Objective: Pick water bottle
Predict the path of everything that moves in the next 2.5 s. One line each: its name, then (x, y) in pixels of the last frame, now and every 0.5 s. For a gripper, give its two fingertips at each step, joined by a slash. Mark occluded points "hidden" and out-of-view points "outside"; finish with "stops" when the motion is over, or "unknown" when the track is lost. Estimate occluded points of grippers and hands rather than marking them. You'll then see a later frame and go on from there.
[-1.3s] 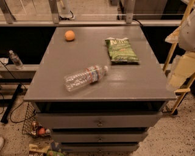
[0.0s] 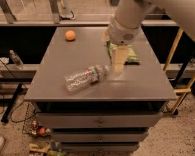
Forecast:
clear plastic water bottle: (85, 78) (85, 78) (85, 78) (85, 78) (85, 76) (90, 69)
robot gripper: (118, 72)/(103, 39) (108, 78)/(93, 46) (98, 84)/(84, 54) (90, 87)/(79, 62) (87, 84)/(83, 71) (91, 77)/(87, 64)

